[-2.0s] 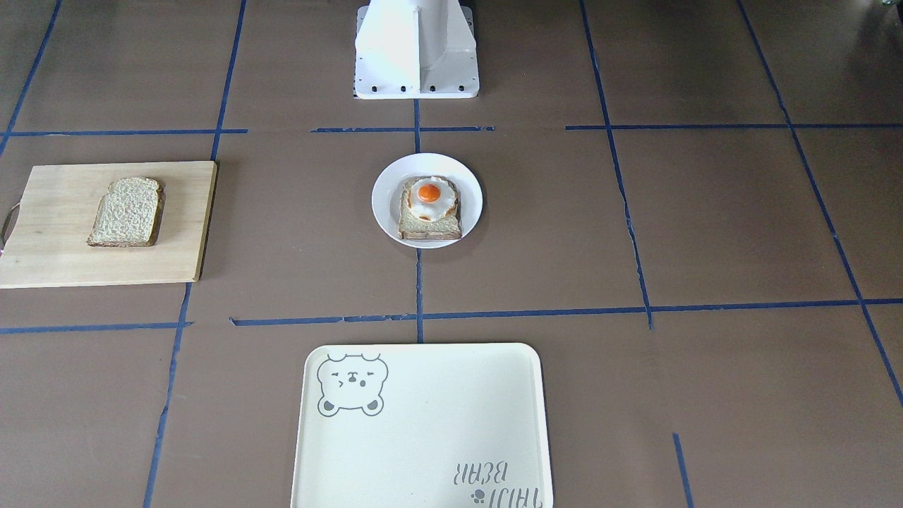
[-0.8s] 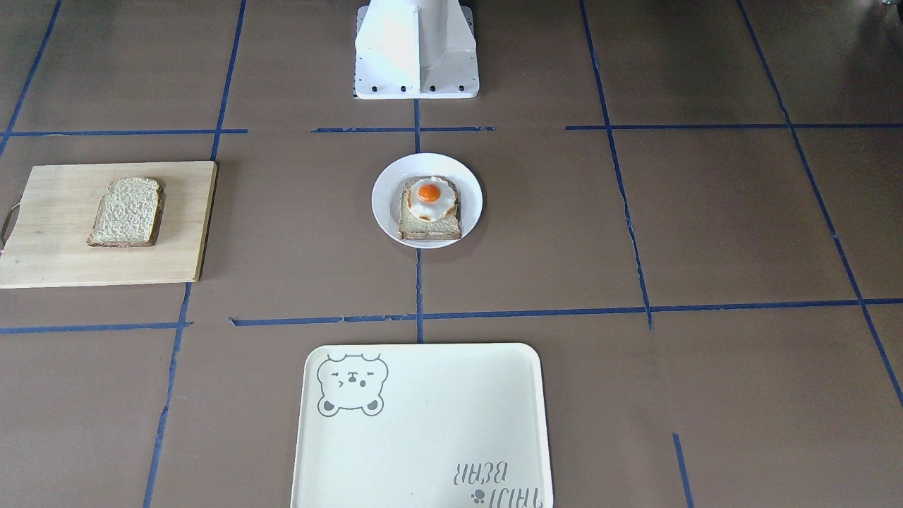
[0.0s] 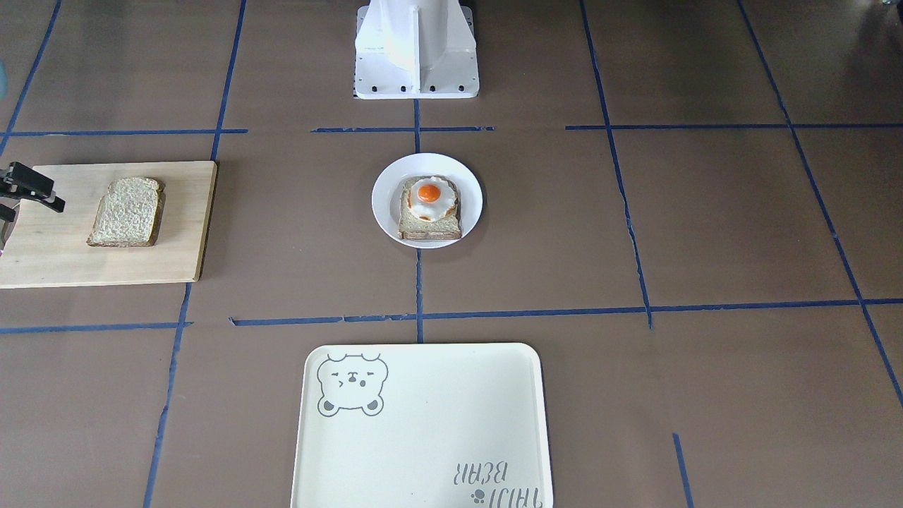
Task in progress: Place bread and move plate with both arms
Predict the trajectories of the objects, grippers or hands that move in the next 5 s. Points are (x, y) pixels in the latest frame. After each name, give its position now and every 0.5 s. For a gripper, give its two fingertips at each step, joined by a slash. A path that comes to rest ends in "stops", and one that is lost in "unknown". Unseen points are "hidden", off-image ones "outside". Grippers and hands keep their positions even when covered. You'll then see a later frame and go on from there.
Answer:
plain bread slice: (127, 212) (127, 212) (128, 212) (130, 212) (125, 213) (128, 211) (134, 208) (146, 202) (201, 206) (275, 205) (347, 199)
robot's right gripper: (62, 207)/(16, 216) (116, 211)/(78, 215) (120, 210)/(88, 213) (120, 211)/(99, 213) (111, 212)/(107, 212) (110, 206)/(106, 207) (110, 202)/(109, 203) (118, 191)/(117, 192) (161, 193)/(160, 194) (283, 202)/(282, 202) (386, 185)/(385, 186)

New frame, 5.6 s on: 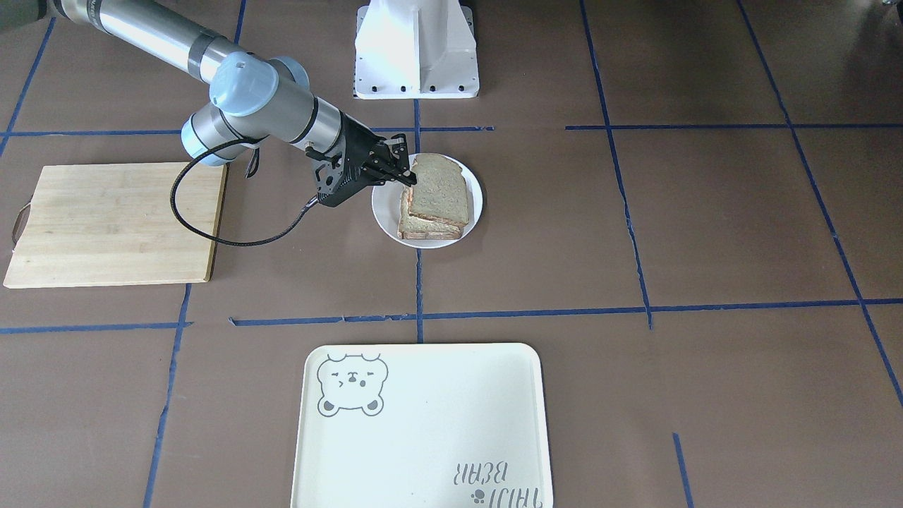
robot's left gripper: outside outside outside outside outside outside outside/(876, 153) (825, 166)/(782, 157) (689, 174)/(654, 171) (564, 178)/(530, 175) (519, 193)/(497, 186)
robot's right gripper: (414, 182)/(413, 183) (410, 187)/(409, 188) (405, 190)/(404, 190) (405, 192)/(404, 192) (402, 193)/(401, 193) (407, 192)/(397, 197) (403, 187)/(367, 207) (329, 219)/(288, 232) (234, 225)/(187, 236) (181, 224)/(132, 236) (174, 223)/(124, 236)

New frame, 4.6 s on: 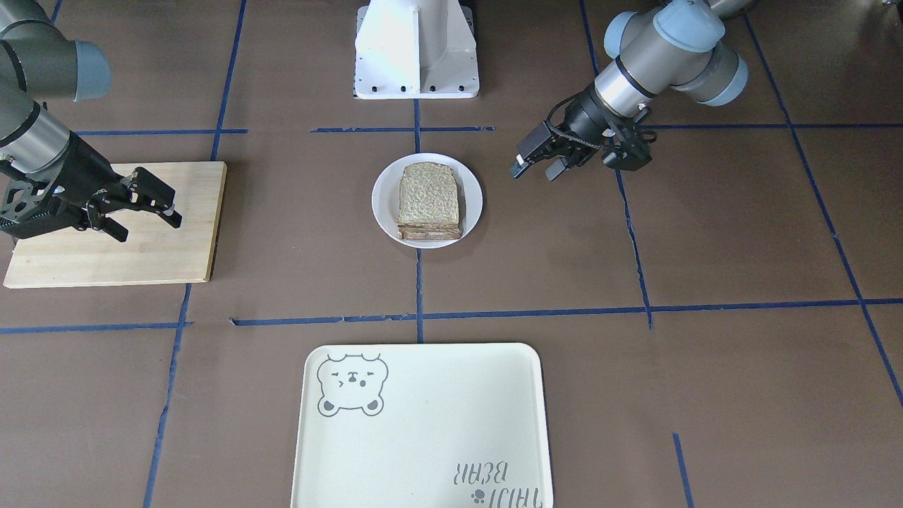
plain bread slice: (429, 198) (429, 198) (429, 198) (429, 198) (429, 198) (429, 198) (428, 198) (427, 199) (428, 223) (429, 259) (430, 296)
round white plate: (426, 200) (426, 200) (426, 200) (426, 200) (426, 200) (426, 200) (425, 200) (424, 201) (424, 225) (424, 258) (425, 293)
bread slice with fried egg: (429, 207) (429, 207) (429, 207) (429, 207) (429, 207) (429, 207) (428, 207) (429, 208) (430, 233) (431, 268) (432, 304)
robot's left gripper: (545, 178)/(513, 174) (514, 197)/(494, 189) (500, 199)/(484, 190) (485, 199)/(472, 193) (476, 199)/(466, 195) (473, 200)/(464, 197) (467, 198)/(461, 196) (464, 198)/(461, 197) (454, 191)/(453, 191) (456, 211)/(455, 211) (464, 285)/(463, 285)
robot's right gripper: (178, 224)/(129, 237) (173, 222)/(123, 235) (172, 220)/(123, 233) (172, 220)/(123, 234) (172, 220)/(123, 233) (172, 219)/(123, 233) (170, 217)/(121, 231) (166, 216)/(117, 230) (163, 216)/(114, 230) (150, 210)/(101, 224) (132, 199)/(84, 214)

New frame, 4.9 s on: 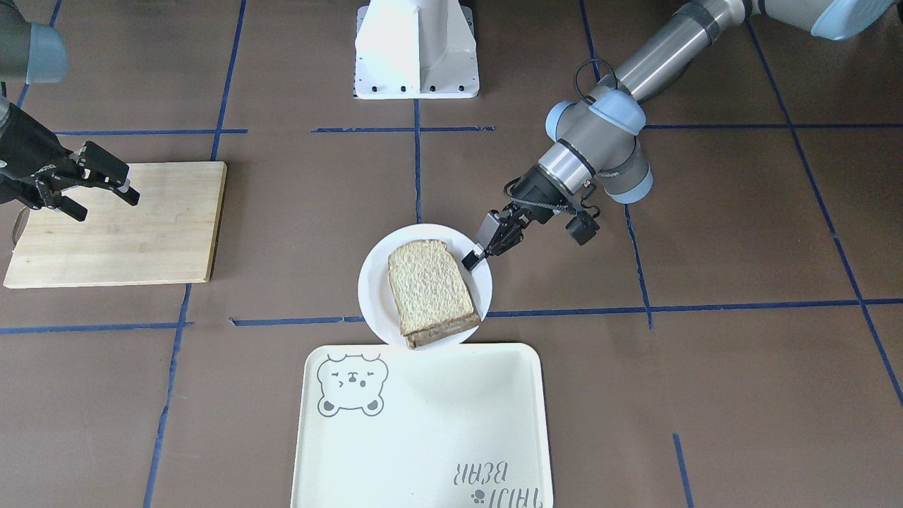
plain bread slice: (430, 289) (429, 330) (428, 372) (428, 405) stops
round white plate: (425, 286) (425, 327) (426, 367) (426, 399) stops
bread slice with fried egg: (432, 298) (431, 338) (431, 379) (431, 412) stops
robot's left gripper: (466, 269)/(465, 269) (452, 347)/(451, 348) (454, 366)/(453, 367) (459, 370)/(457, 371) (469, 371)/(460, 376) (495, 360)/(482, 367) (591, 350)/(575, 356) (779, 349)/(760, 349) outside/(895, 336) outside outside
robot's right gripper: (136, 201)/(87, 216) (122, 192)/(73, 206) (119, 189)/(70, 204) (119, 190)/(70, 204) (120, 190)/(71, 204) (116, 191)/(67, 205) (83, 201)/(31, 215) (9, 210)/outside outside outside outside

